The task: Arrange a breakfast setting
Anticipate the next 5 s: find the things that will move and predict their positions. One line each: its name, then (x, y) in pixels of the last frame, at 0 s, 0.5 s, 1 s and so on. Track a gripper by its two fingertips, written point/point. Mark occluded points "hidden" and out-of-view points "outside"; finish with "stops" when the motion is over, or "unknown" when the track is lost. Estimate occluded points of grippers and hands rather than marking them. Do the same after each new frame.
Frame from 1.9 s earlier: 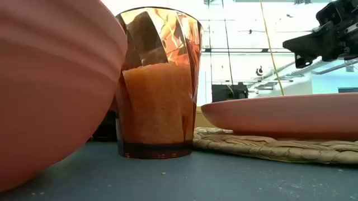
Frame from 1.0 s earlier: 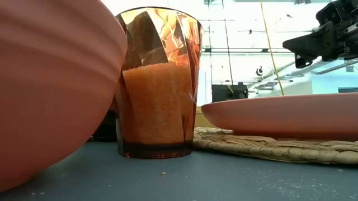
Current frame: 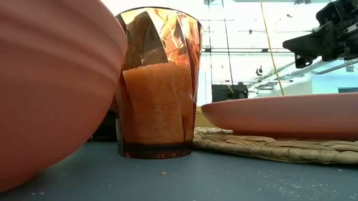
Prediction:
robot's left gripper: (98, 56)/(98, 50) (93, 38)/(96, 30) (83, 10)/outside outside outside outside outside outside (2, 16)/outside (6, 18)/outside (10, 12)/outside

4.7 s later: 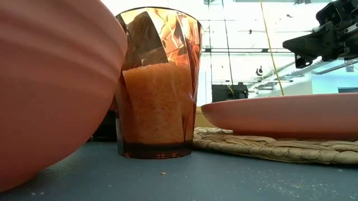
brown cereal bag: hidden hidden hidden hidden hidden hidden hidden hidden hidden (111, 6) (122, 6)
robot's left gripper: (8, 15)/outside (12, 13)/outside (9, 14)/outside (15, 20)/outside (22, 12)/outside outside outside outside outside outside outside

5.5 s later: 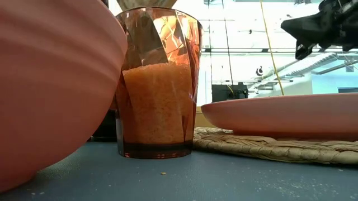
brown cereal bag: (147, 4) (182, 4) (205, 4) (224, 4) (226, 2) (217, 4) (218, 4) (221, 3) (229, 1) stops
robot's right gripper: (282, 26)/(281, 28) (282, 9)/(278, 26) (277, 5)/(273, 22) outside/(259, 13) outside/(236, 3) outside/(228, 10) (221, 4)/(230, 12) outside/(228, 4) outside outside outside

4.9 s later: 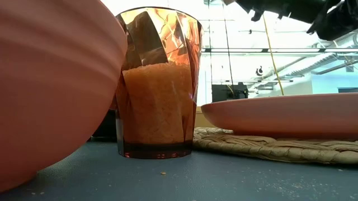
brown cereal bag: (228, 2) (225, 5) (235, 6) (265, 8) (279, 9) (270, 3) (257, 7) (253, 10) (251, 11) (250, 11) (247, 11)
robot's left gripper: outside outside outside outside (86, 5)/outside (81, 4)/outside (80, 2)/outside outside outside outside outside
robot's right gripper: outside outside/(230, 4) outside/(237, 3) outside/(257, 2) outside/(266, 0) outside outside/(254, 1) outside/(252, 7) outside/(255, 12) stops

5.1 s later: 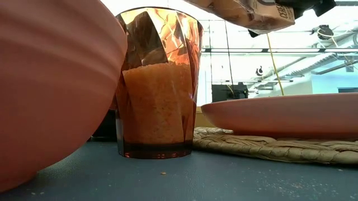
brown cereal bag: (247, 11) (244, 10) (241, 7) (234, 3) (222, 3) (210, 3) (201, 2) hidden (213, 1) (221, 2) hidden
robot's right gripper: outside/(255, 12) outside/(255, 12) outside outside outside outside outside outside outside outside outside

